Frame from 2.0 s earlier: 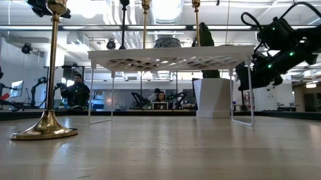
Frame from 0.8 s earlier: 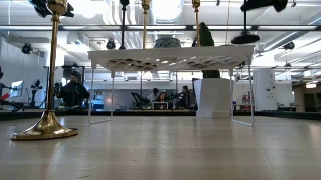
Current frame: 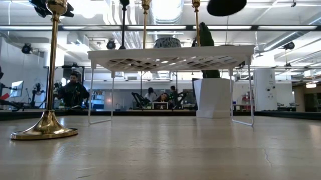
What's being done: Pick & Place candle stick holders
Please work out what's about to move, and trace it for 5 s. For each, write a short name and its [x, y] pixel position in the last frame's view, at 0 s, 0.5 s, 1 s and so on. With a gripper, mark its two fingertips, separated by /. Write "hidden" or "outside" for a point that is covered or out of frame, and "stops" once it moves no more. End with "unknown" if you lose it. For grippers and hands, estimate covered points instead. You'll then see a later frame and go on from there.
black candlestick holder: [226, 3] [212, 10] [211, 16] [213, 19] [212, 21] [215, 20] [217, 20] [217, 22] [217, 24] [219, 25] [220, 25]
robot's right gripper: outside outside [207, 11]/[207, 11] [208, 18]/[208, 18] [208, 22]/[208, 22] [211, 18]/[211, 18] [211, 19]/[211, 19] [211, 20]/[211, 20] [212, 23]/[212, 23] [212, 20]/[212, 23] [222, 18]/[222, 26]

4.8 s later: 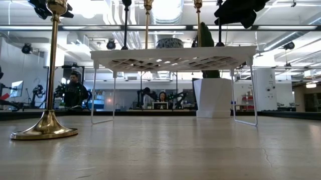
robot's left gripper: [76, 18]/[76, 13] [76, 19]/[76, 14] [74, 26]/[72, 19] [60, 40]/[58, 33] [45, 37]/[39, 28] [25, 47]/[14, 36] [36, 48]/[27, 39] [62, 45]/[59, 40] [68, 32]/[67, 29] [48, 25]/[40, 18] [40, 33]/[28, 25]
robot's right gripper: [214, 17]/[214, 24] [242, 16]/[240, 24] outside/[278, 9] [295, 14]/[294, 18] [283, 17]/[283, 17] [278, 13]/[278, 13] [281, 6]/[281, 6] outside outside outside [267, 9]/[267, 9]

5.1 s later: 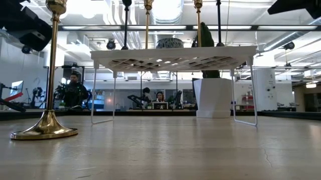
gold candlestick holder: [51, 70] [51, 70] [51, 70] [51, 70] [51, 70] [53, 38] [96, 3] [118, 3] [143, 3] [160, 6] [164, 9]
robot's left gripper: [38, 33]/[26, 25] [37, 34]/[23, 24] [42, 42]/[28, 33] [61, 43]/[48, 34] [69, 33]/[59, 27] [71, 10]/[69, 8] outside outside outside outside outside
robot's right gripper: [267, 12]/[267, 12] [263, 15]/[263, 15] [272, 18]/[272, 18] stops

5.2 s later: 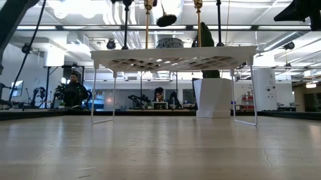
gold candlestick holder: [164, 10] [164, 19] [166, 22] [167, 24] [168, 24] [169, 25] [170, 26] stops
robot's left gripper: outside outside [164, 10]/[164, 9] [166, 12]/[165, 11] [166, 10]/[166, 9] [167, 13]/[167, 12] [168, 11]/[167, 11] [167, 16]/[167, 16] [169, 18]/[168, 18] [170, 20]/[168, 19] [172, 28]/[169, 26]

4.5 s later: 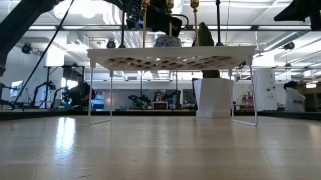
robot's left gripper: [170, 20]/[168, 19] [172, 28]/[169, 26] [171, 36]/[165, 32] [157, 45]/[153, 42] [134, 31]/[132, 29] outside outside outside [67, 26]/[66, 26] [78, 45]/[78, 45] [79, 46]/[78, 46]

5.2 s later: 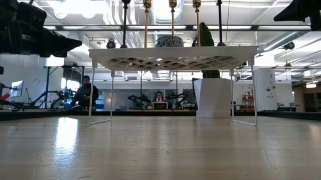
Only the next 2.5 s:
robot's right gripper: [273, 19]/[273, 19] [272, 19]/[272, 19] [261, 8]/[261, 8] outside [245, 24]/[245, 24] [253, 34]/[253, 34]

